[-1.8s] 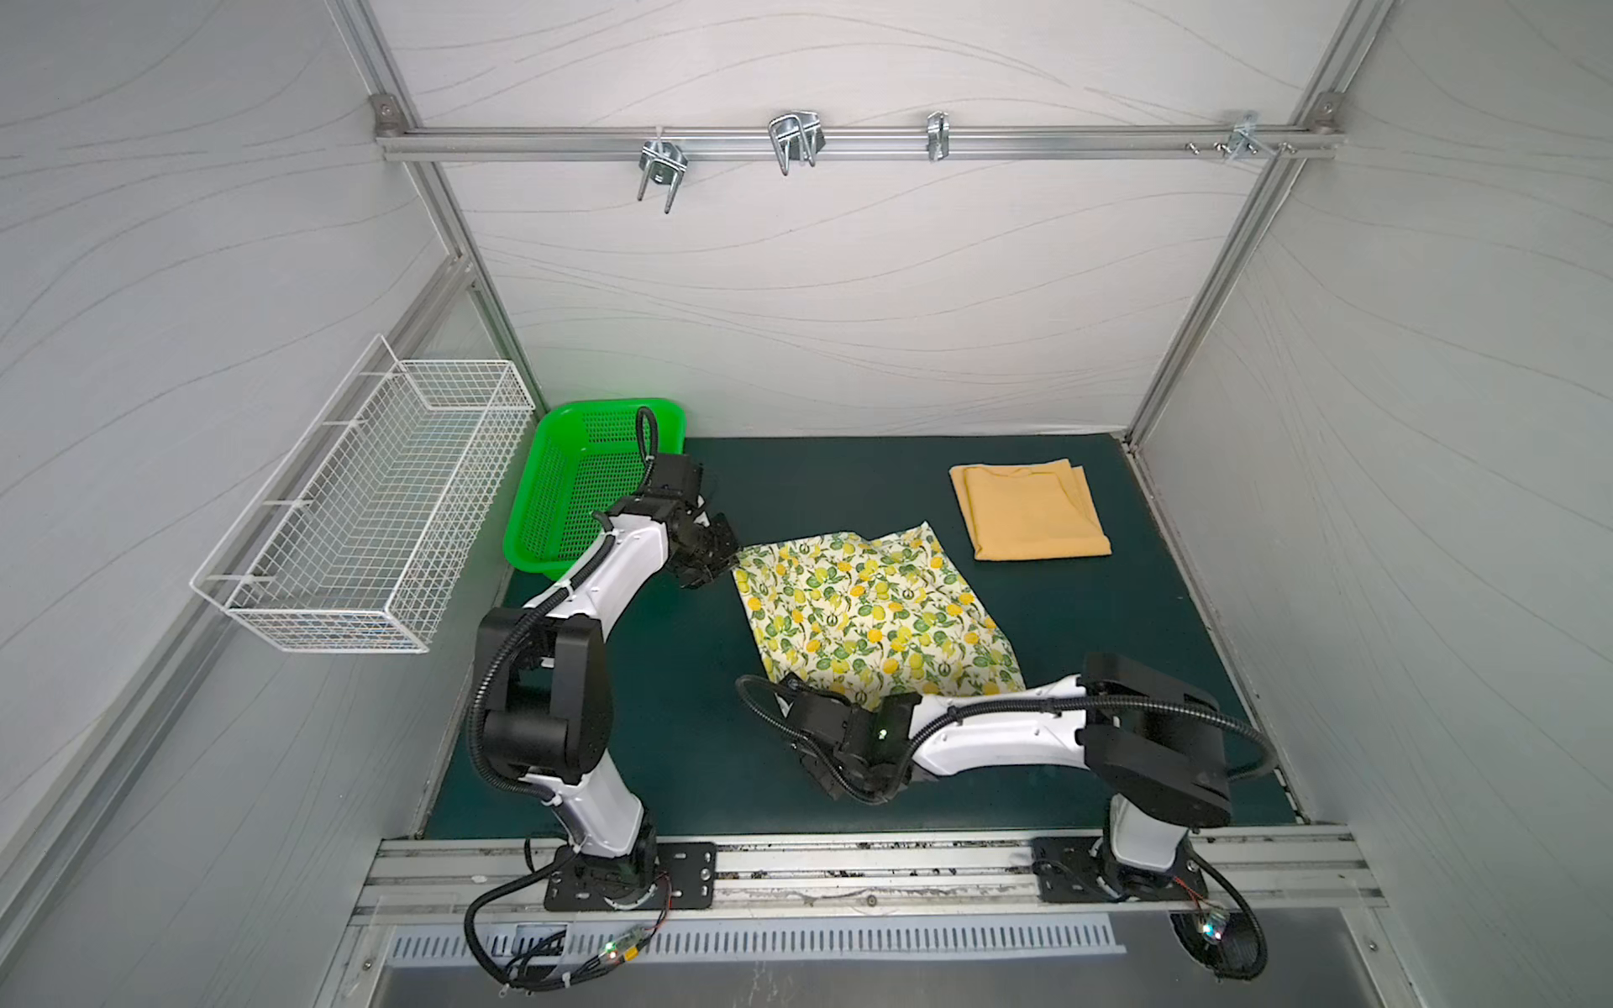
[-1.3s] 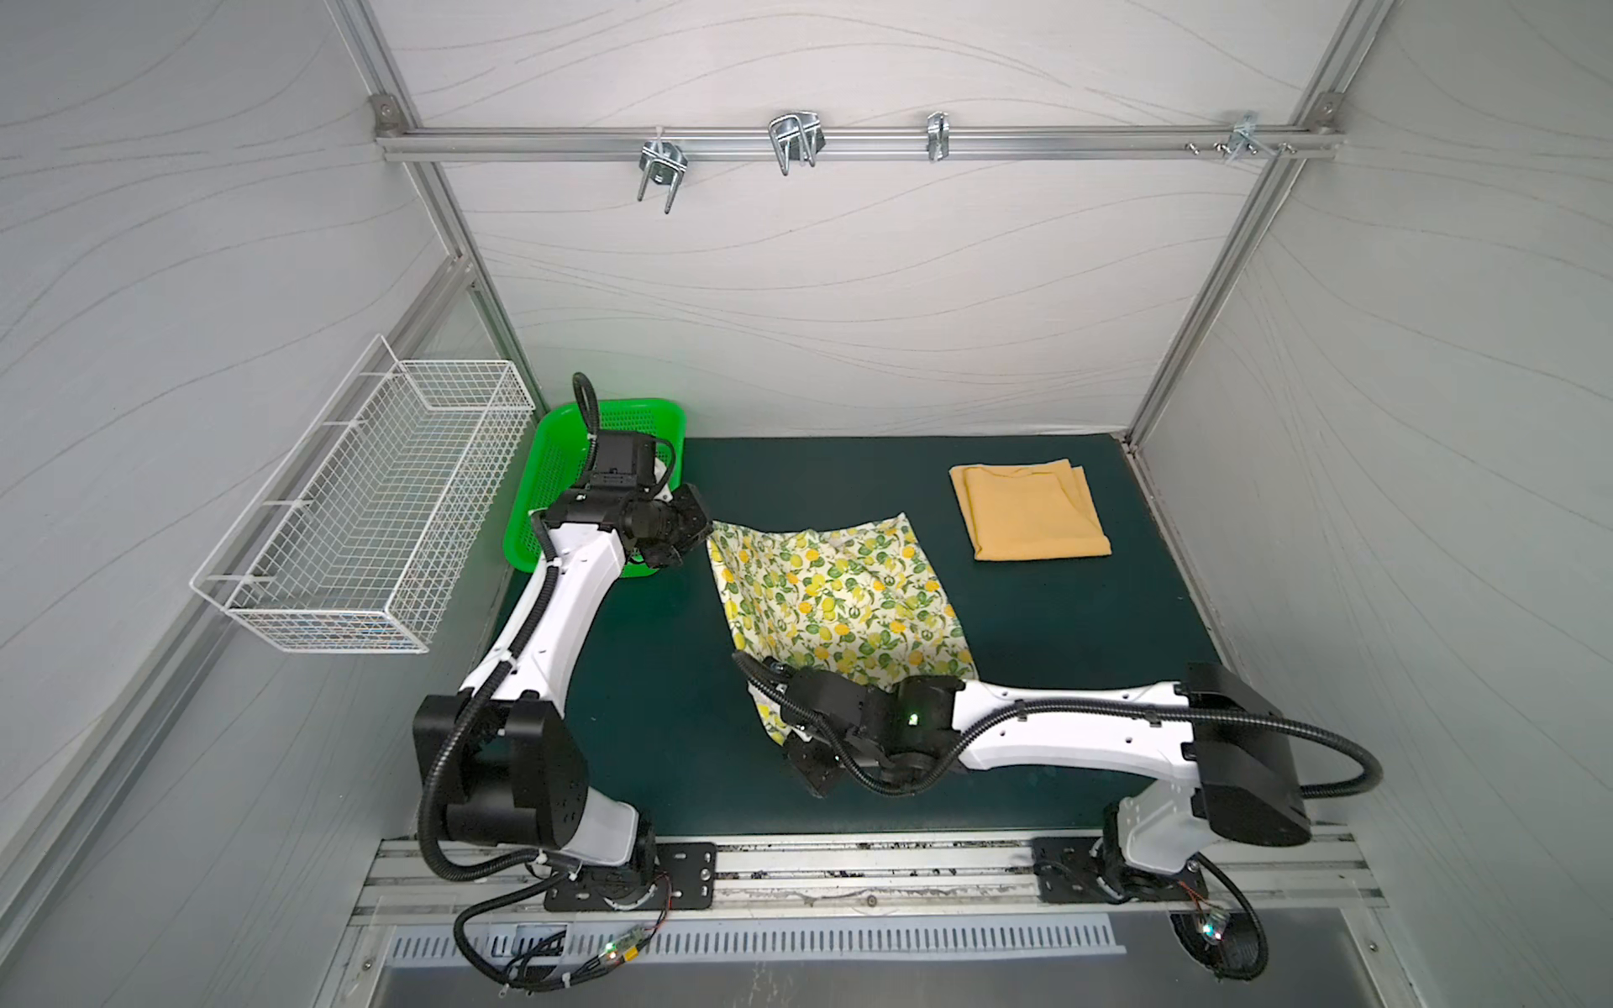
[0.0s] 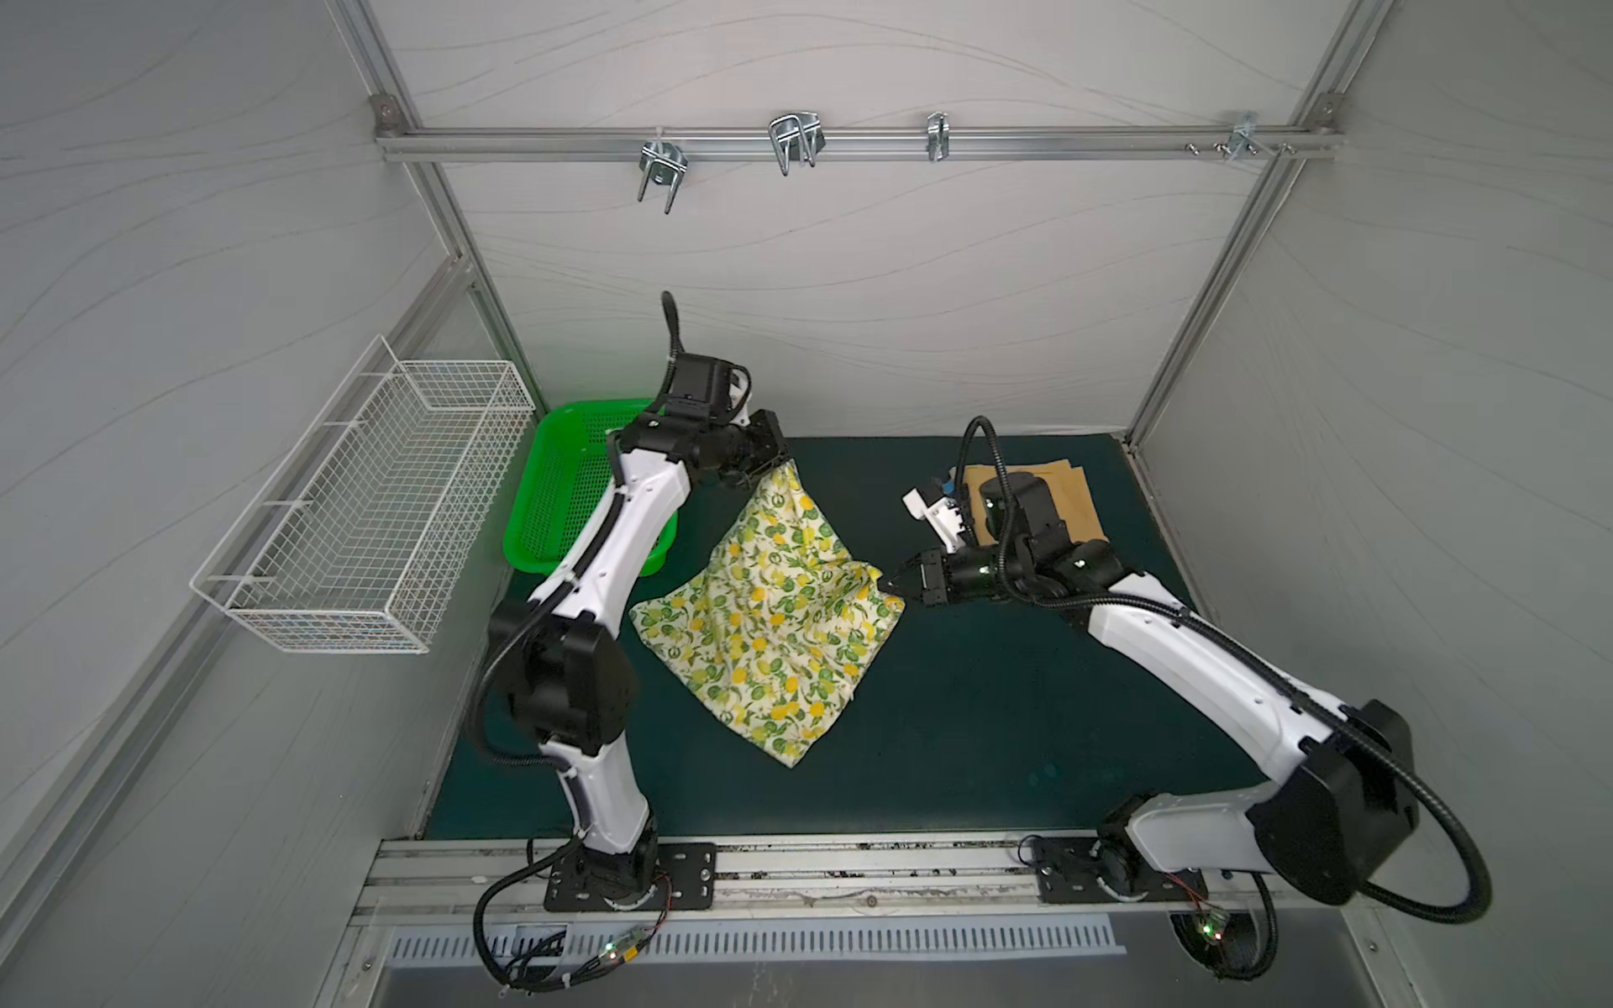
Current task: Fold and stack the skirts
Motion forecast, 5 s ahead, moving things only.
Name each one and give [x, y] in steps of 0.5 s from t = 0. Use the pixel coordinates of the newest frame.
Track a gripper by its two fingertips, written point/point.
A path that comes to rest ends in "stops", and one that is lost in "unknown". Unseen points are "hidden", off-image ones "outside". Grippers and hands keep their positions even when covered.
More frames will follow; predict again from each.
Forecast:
lemon-print skirt: [774, 612] [839, 592] stops
robot's left gripper: [790, 453]/[790, 453] [840, 455]/[854, 445] [747, 480]/[788, 447] [699, 612]/[741, 573] [699, 616]/[741, 578] [694, 616]/[736, 578] [689, 630]/[732, 592] stops
robot's right gripper: [881, 580]/[881, 580] [976, 551]/[989, 562] [932, 531]/[976, 537] [856, 692]/[905, 667] [833, 735]/[881, 718] [824, 702]/[870, 698] [828, 674]/[874, 673] [838, 645]/[884, 647] [867, 644]/[920, 636] [875, 667]/[917, 655] [886, 661]/[898, 658]

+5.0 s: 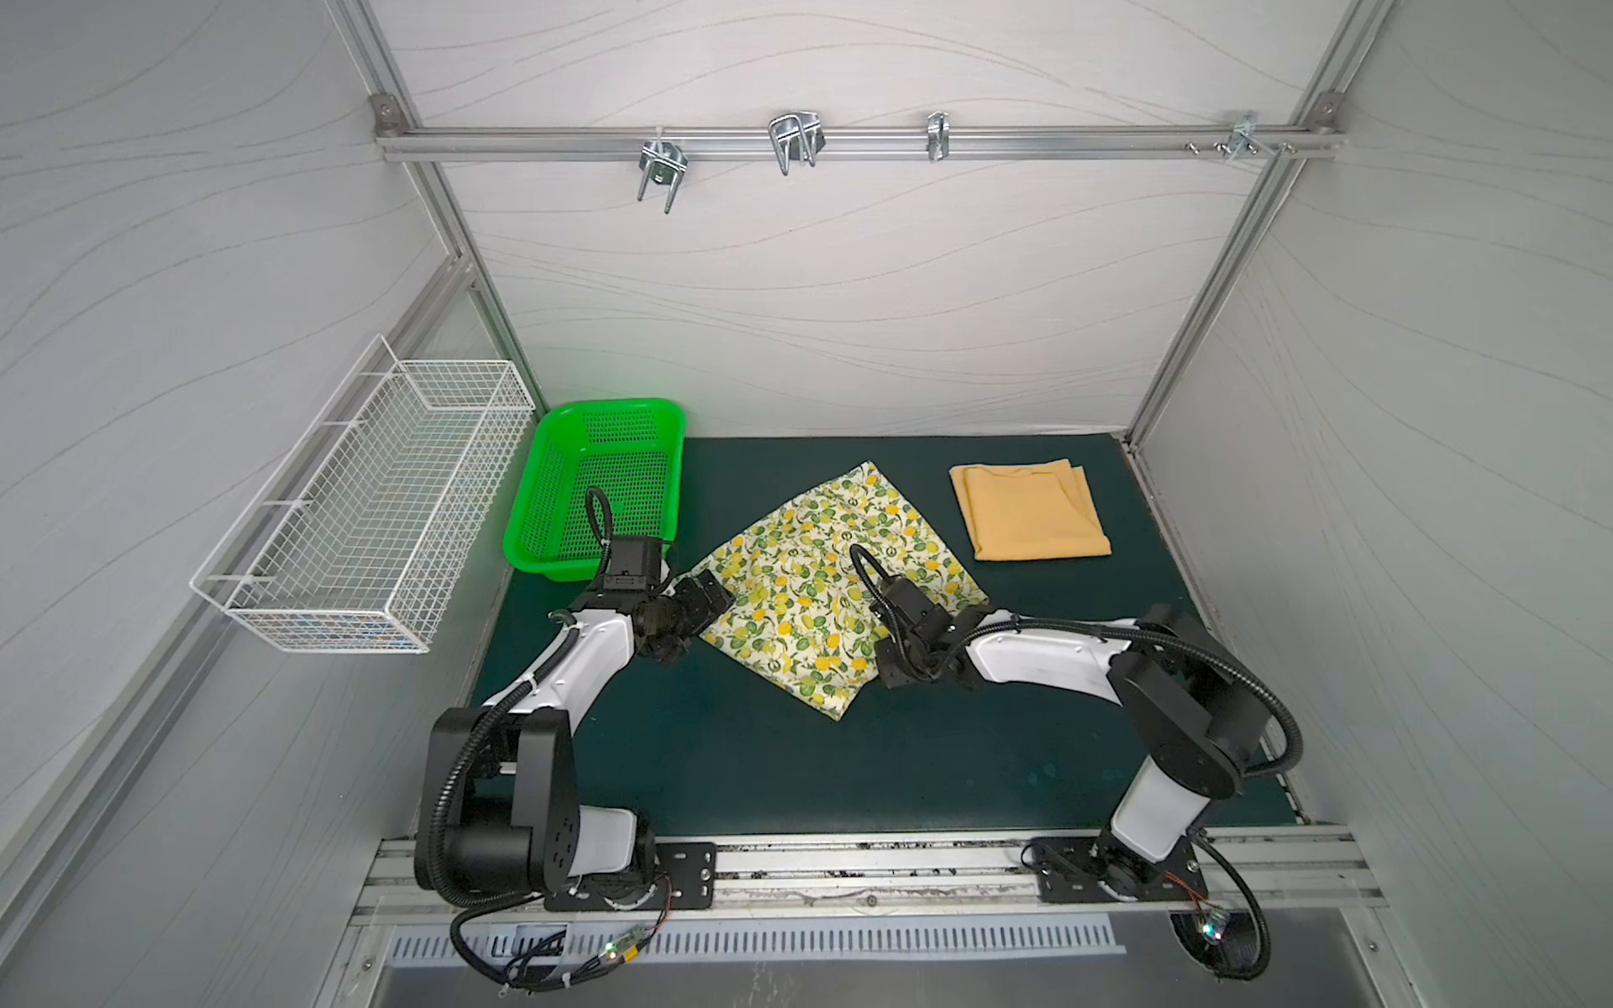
robot's right gripper: [886, 661]/[898, 658] [890, 649]/[892, 648] [902, 603]/[904, 602] [868, 621]/[907, 610] [866, 639]/[881, 633] [874, 624]/[874, 624] [889, 591]/[889, 591] [883, 610]/[922, 598] [817, 674]/[863, 637] [817, 710]/[848, 674] [825, 690]/[838, 676]

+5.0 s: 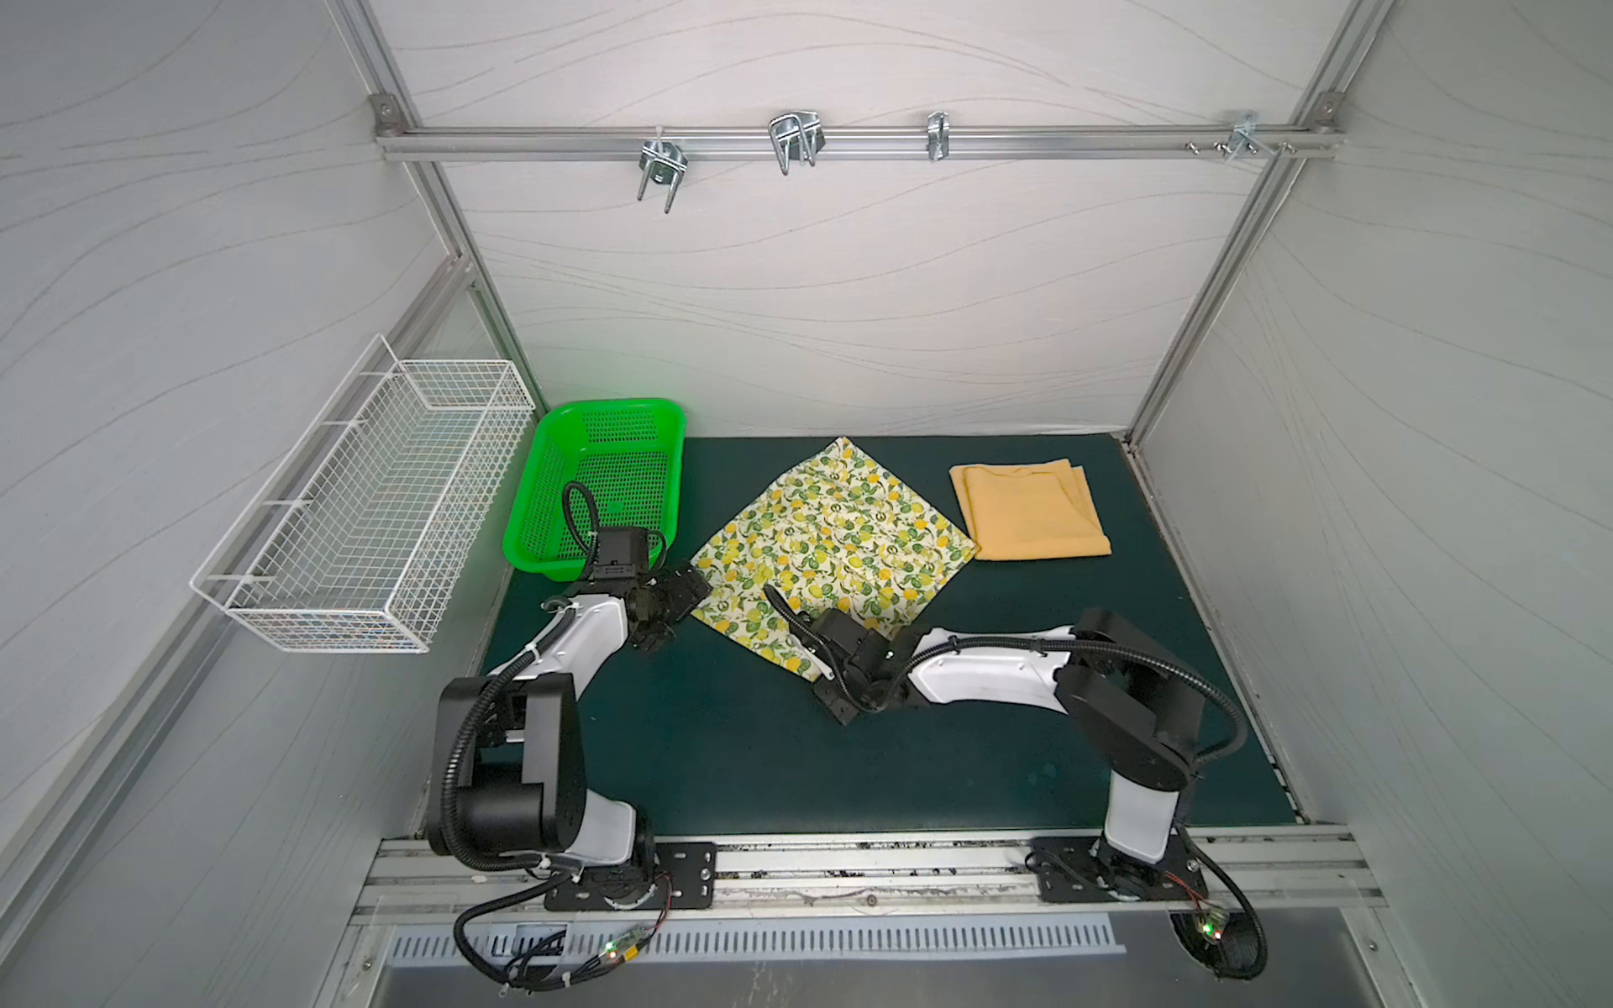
lemon-print skirt: [832, 562] [832, 564] [829, 579] [830, 581] [831, 582] [832, 582] [831, 584] [825, 602] [819, 614] [803, 641] [797, 649]
robot's left gripper: [666, 630]/[706, 588] [667, 630]/[706, 589] [672, 647]/[705, 612] [670, 662]/[700, 630] [681, 654]/[695, 638] [684, 651]/[696, 637] [691, 639]/[691, 639] [683, 608]/[683, 607] [672, 572]/[672, 572] [672, 591]/[672, 591] [714, 572]/[714, 571]
robot's right gripper: [824, 691]/[839, 675] [842, 688]/[842, 687] [860, 701]/[860, 701] [877, 695]/[877, 695] [880, 691]/[881, 691] [881, 692]/[881, 691] [882, 694]/[882, 693] [868, 706]/[868, 706] [869, 701]/[870, 700] [876, 719]/[877, 719] [899, 696]/[900, 696]

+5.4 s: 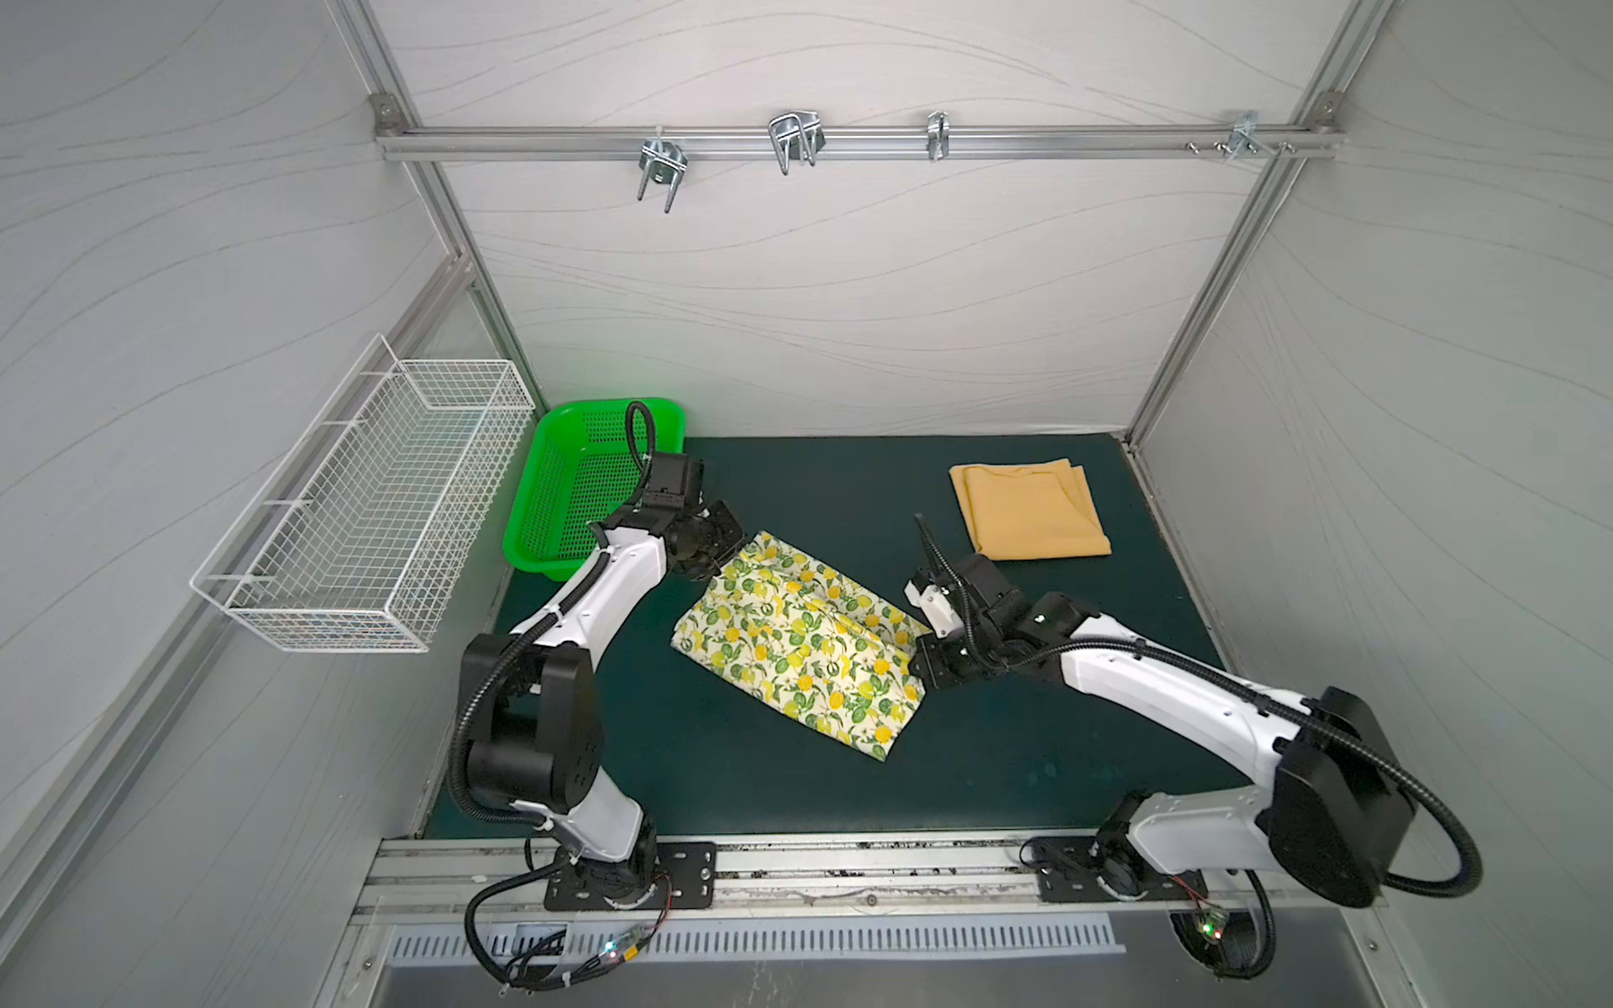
robot's left gripper: [741, 544]/[741, 544] [759, 533]/[759, 533] [760, 535]/[760, 535] [750, 539]/[769, 524] [747, 541]/[767, 525] [734, 566]/[777, 535] [698, 582]/[749, 554] [681, 619]/[732, 590] [682, 624]/[731, 593] [709, 657]/[759, 627] [706, 688]/[759, 656]
robot's right gripper: [912, 667]/[912, 667] [918, 645]/[919, 645] [918, 639]/[918, 639] [917, 636]/[918, 636] [915, 628]/[917, 627] [907, 608]/[928, 607] [893, 635]/[941, 628] [890, 655]/[938, 651] [887, 633]/[934, 635] [886, 607]/[931, 612] [901, 579]/[947, 585]

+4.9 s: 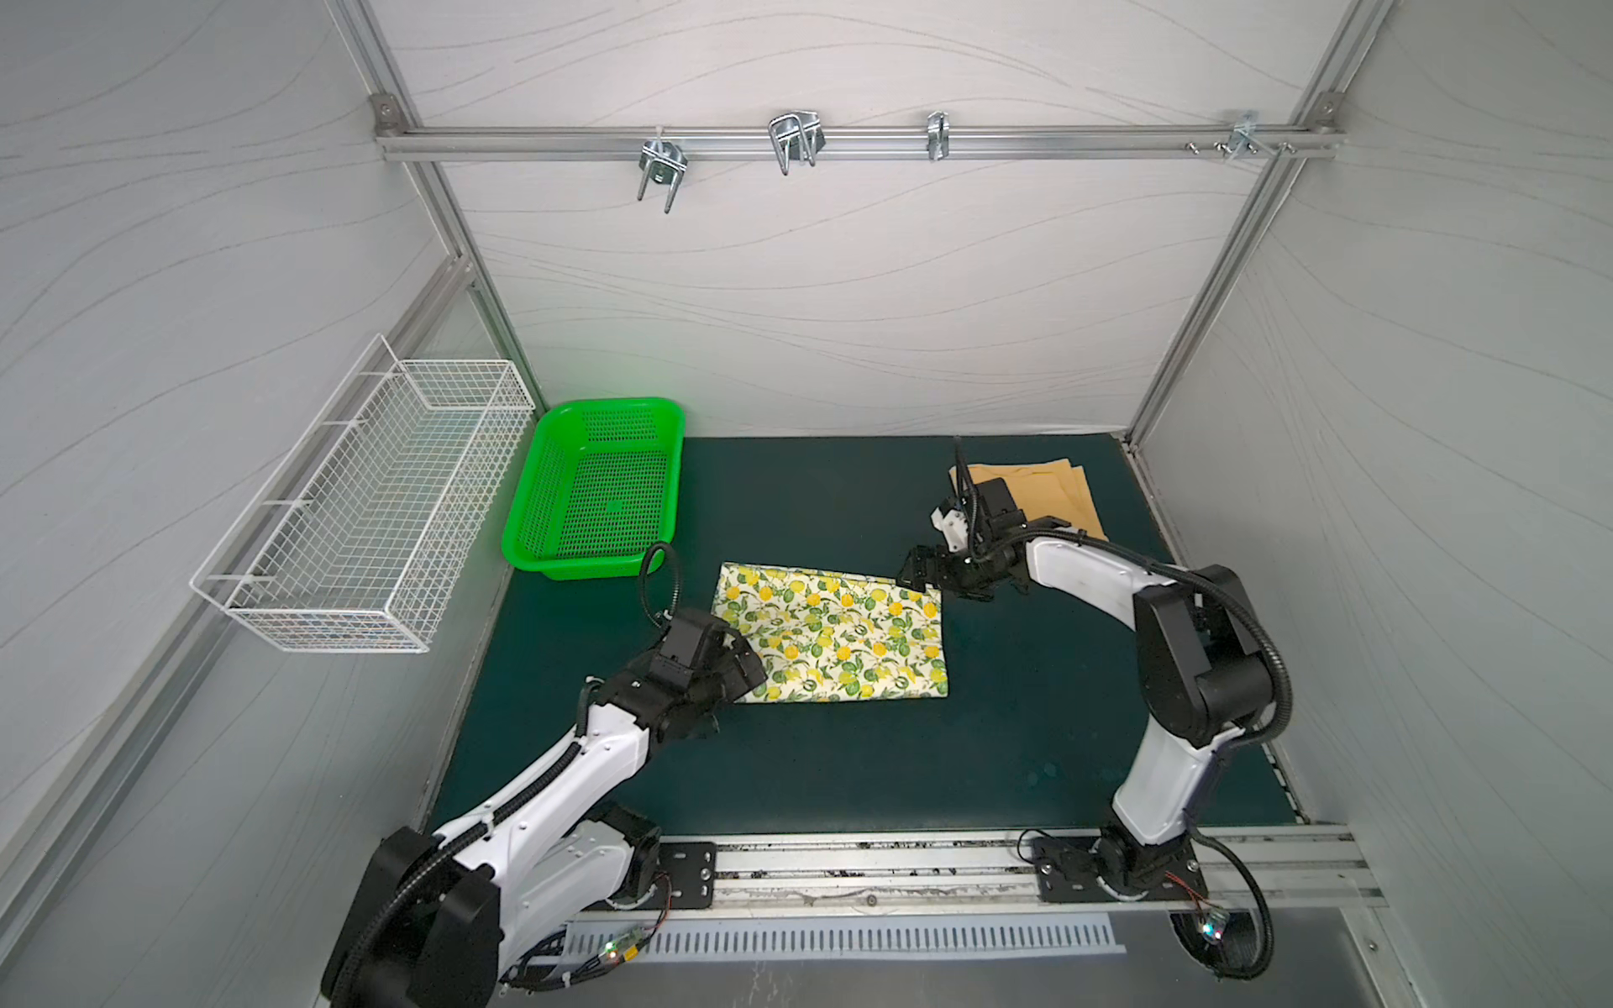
robot's left gripper: [706, 694]/[758, 661] [769, 641]/[818, 614] [783, 680]/[832, 655] [772, 686]/[822, 661] [772, 643]/[818, 615] [765, 654]/[810, 625] [734, 694]/[777, 659] [743, 637]/[786, 604] [792, 630]/[834, 597] [814, 641]/[854, 608] [813, 642]/[852, 610]
robot's right gripper: [899, 582]/[945, 587] [875, 588]/[921, 587] [874, 590]/[919, 594] [875, 589]/[919, 592] [868, 657]/[912, 656] [876, 677]/[920, 680] [885, 671]/[932, 672] [905, 634]/[954, 634] [919, 625]/[968, 629] [914, 630]/[958, 634] [899, 631]/[938, 635]

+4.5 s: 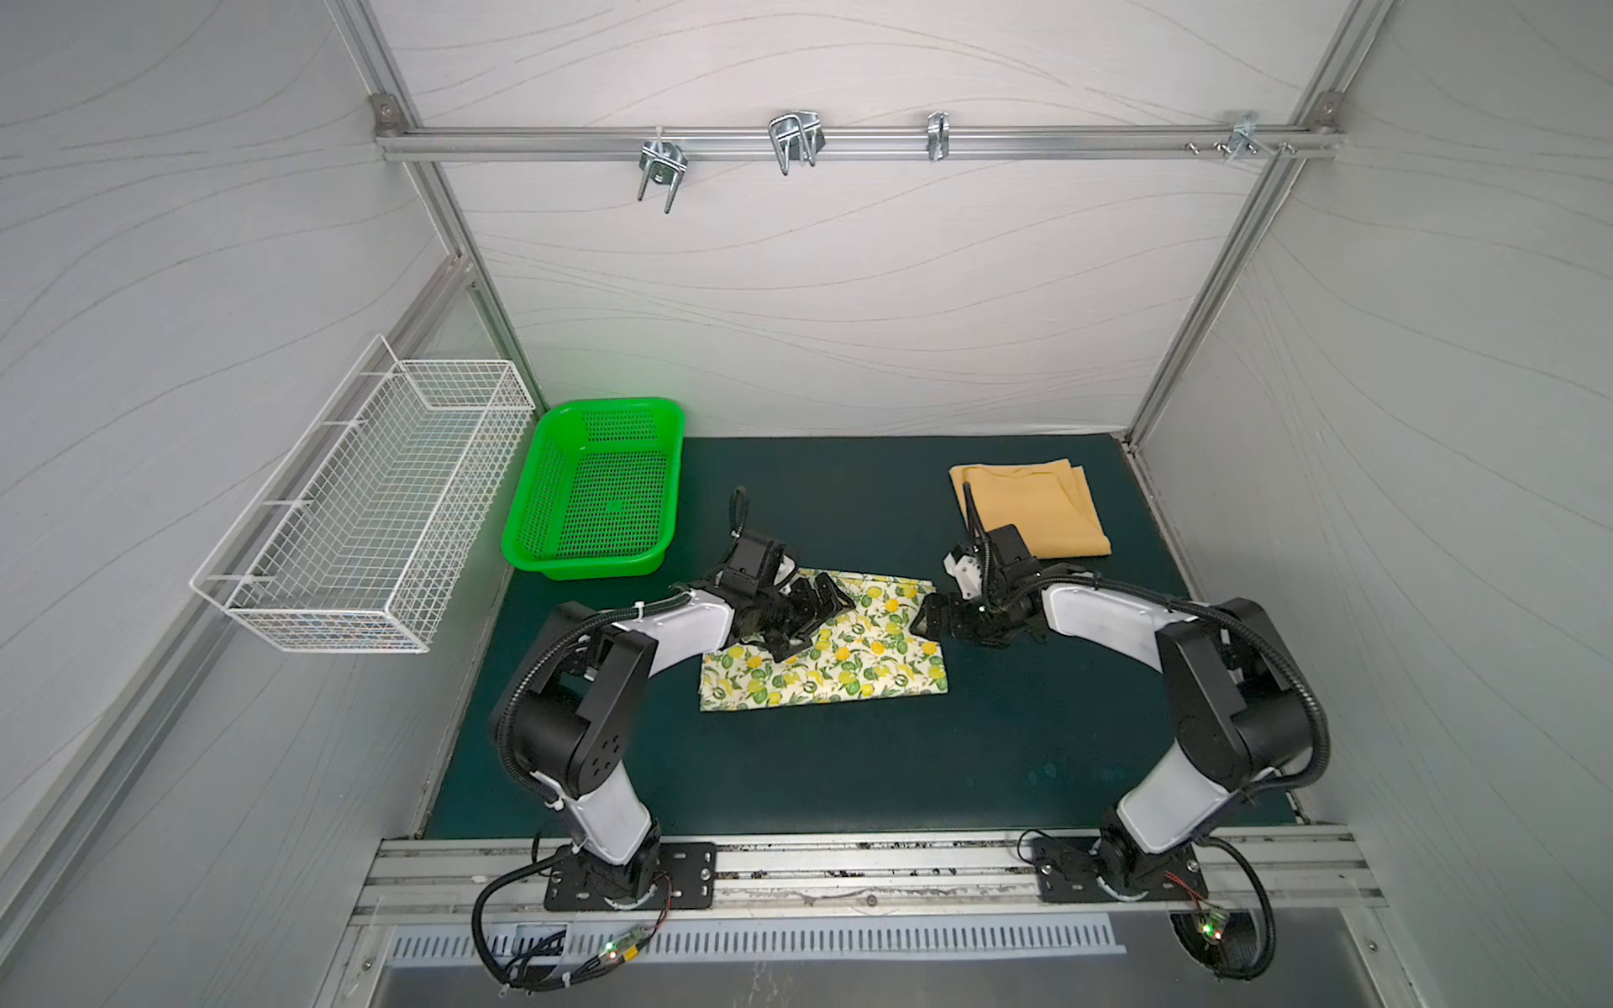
lemon-print skirt: [827, 638] [827, 638] [830, 636] [844, 628] [858, 620] [870, 615] stops
robot's left gripper: [815, 639]/[854, 606] [813, 642]/[852, 610] [813, 642]/[852, 610] [813, 641]/[853, 610] [843, 635]/[887, 608] [902, 641]/[944, 615] [909, 642]/[948, 614] [905, 666]/[943, 639] [895, 653]/[934, 625] [819, 629]/[859, 600] [814, 652]/[855, 623]
robot's right gripper: [915, 630]/[959, 634] [901, 630]/[939, 634] [906, 635]/[926, 639] [914, 638]/[917, 638] [943, 590]/[945, 590] [953, 593]/[956, 593] [958, 594]/[960, 594] [956, 590]/[958, 590] [955, 587]/[958, 587] [945, 574]/[947, 573] [917, 572]/[919, 572]

